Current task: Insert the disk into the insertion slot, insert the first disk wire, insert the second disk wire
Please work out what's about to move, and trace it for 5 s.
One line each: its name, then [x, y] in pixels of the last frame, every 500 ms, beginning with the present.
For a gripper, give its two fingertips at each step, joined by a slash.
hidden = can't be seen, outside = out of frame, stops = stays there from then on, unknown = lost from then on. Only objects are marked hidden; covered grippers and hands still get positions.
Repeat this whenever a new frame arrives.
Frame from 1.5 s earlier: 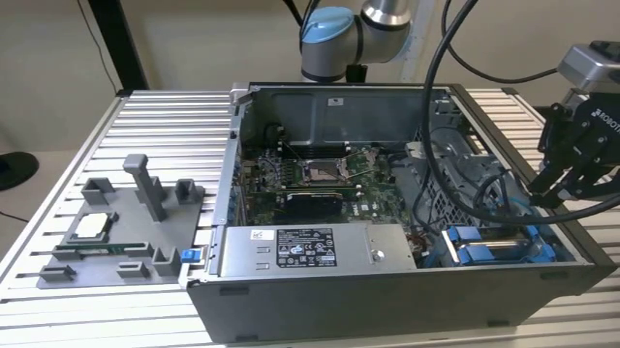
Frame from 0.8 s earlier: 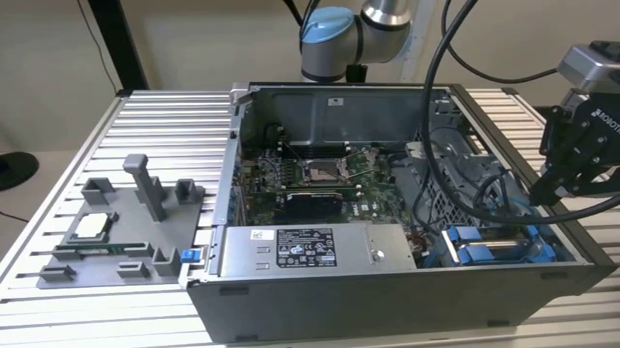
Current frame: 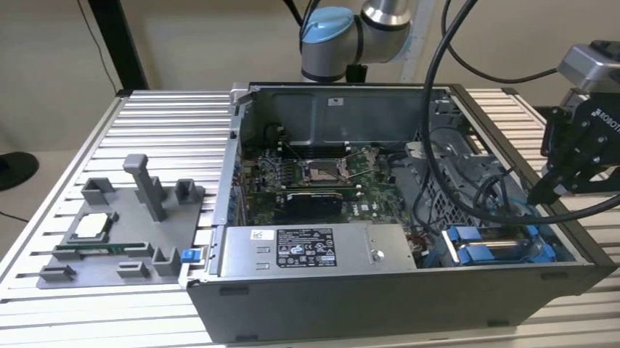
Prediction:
gripper: [539, 196]/[539, 196] [536, 196]/[536, 196] [528, 194]/[528, 194] [516, 195]/[516, 195] [504, 197]/[504, 197] [499, 200]/[499, 200] [506, 202]/[506, 202] stops

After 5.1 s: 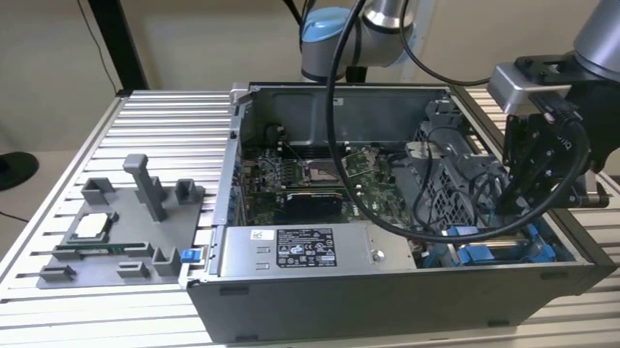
gripper: [507, 206]/[507, 206] [505, 210]/[505, 210] [504, 212]/[504, 212] [503, 213]/[503, 213] [502, 214]/[502, 214] [504, 215]/[504, 215] [505, 216]/[505, 216] [504, 217]/[504, 217] stops

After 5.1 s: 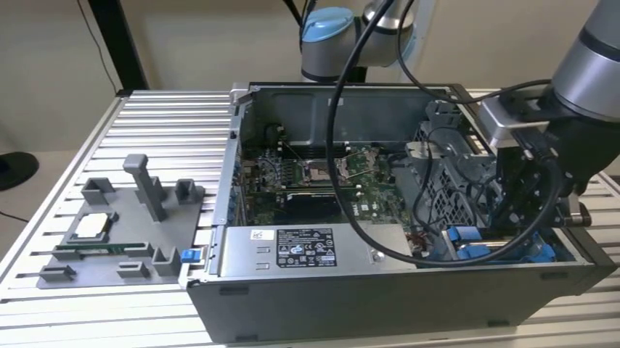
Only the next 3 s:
gripper: [502, 220]/[502, 220] [501, 222]/[501, 222] [498, 225]/[498, 225] [487, 192]/[520, 249] [493, 182]/[528, 240] [502, 169]/[540, 227] [511, 156]/[552, 214]

